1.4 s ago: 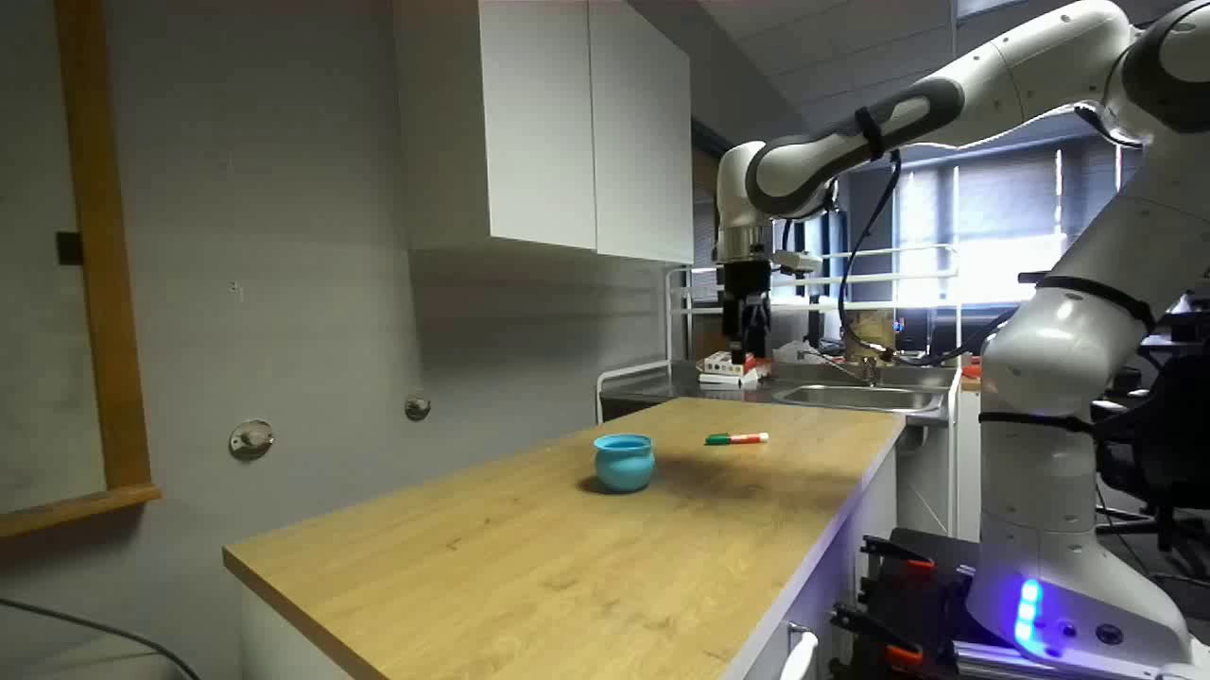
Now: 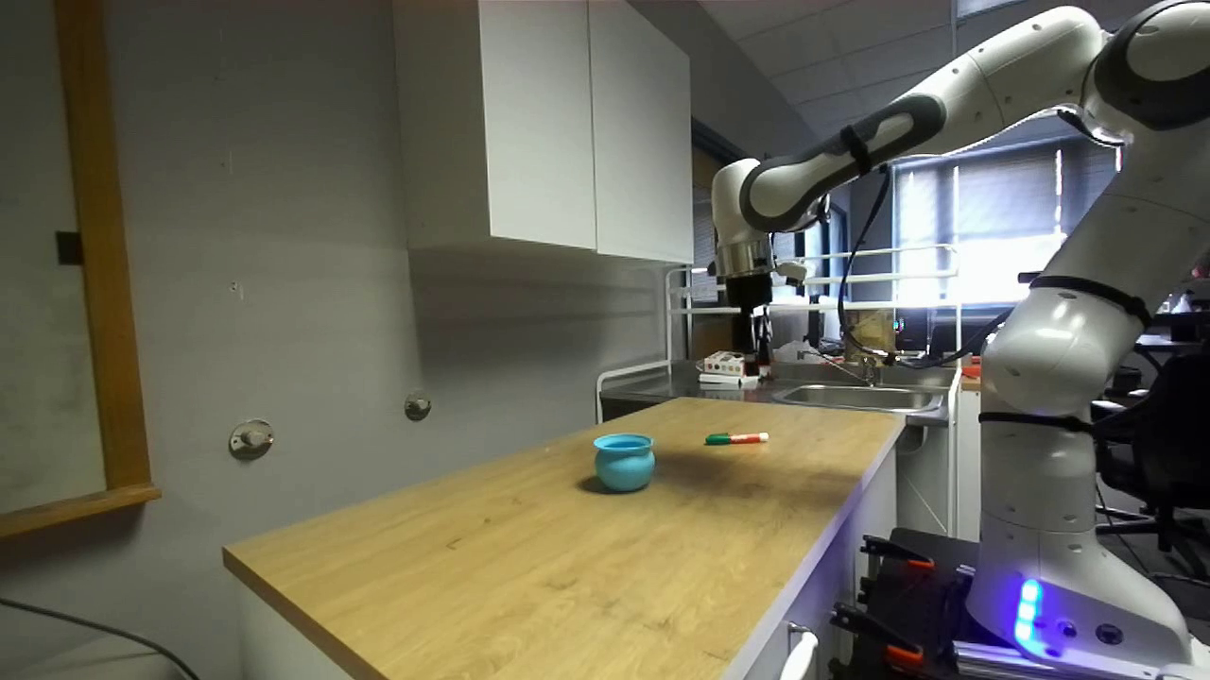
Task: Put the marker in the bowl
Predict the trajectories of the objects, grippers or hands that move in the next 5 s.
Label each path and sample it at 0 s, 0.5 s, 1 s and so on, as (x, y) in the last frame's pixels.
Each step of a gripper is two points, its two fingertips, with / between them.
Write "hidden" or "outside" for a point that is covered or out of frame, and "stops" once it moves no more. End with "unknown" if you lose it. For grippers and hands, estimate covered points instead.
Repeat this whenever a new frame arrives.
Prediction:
green-capped marker: (737, 438) (737, 438) (737, 438) (737, 438) (737, 438) (737, 438) (737, 438) (737, 437) (734, 432) (725, 405) (711, 372)
gripper: (763, 363)/(752, 373) (777, 378)/(780, 386) (761, 393)/(766, 399) (731, 405)/(736, 411) (730, 417)/(734, 423) (730, 422)/(735, 427) (725, 434)/(730, 440) (724, 437)/(726, 441) (723, 434)/(724, 436) (712, 403)/(711, 405) (703, 361)/(697, 362)

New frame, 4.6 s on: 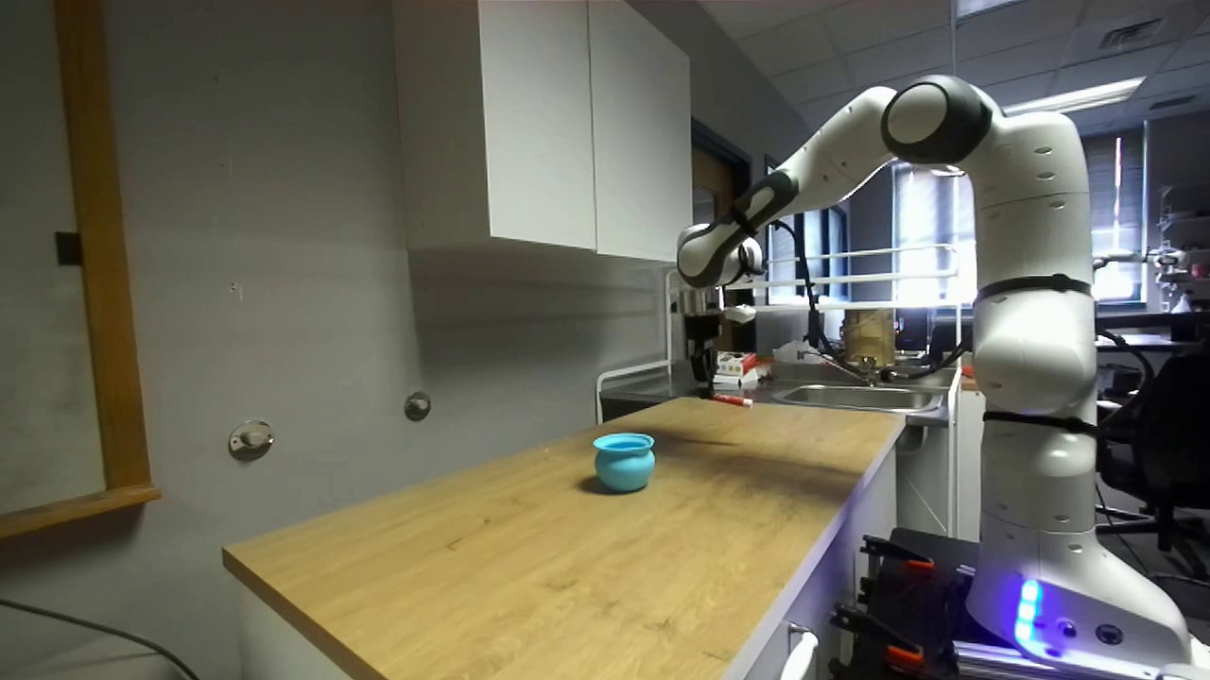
green-capped marker: (722, 399) (708, 365) (658, 338) (632, 346) (636, 386) (638, 414) (631, 425) (627, 426) (624, 427) (621, 430) (624, 445)
gripper: (710, 394)/(707, 396) (700, 354)/(694, 355) (660, 321)/(652, 319) (622, 326)/(612, 324) (634, 362)/(624, 363) (632, 388)/(622, 390) (624, 394)/(614, 397) (621, 395)/(611, 397) (621, 398)/(611, 400) (620, 407)/(609, 410) (630, 406)/(598, 414)

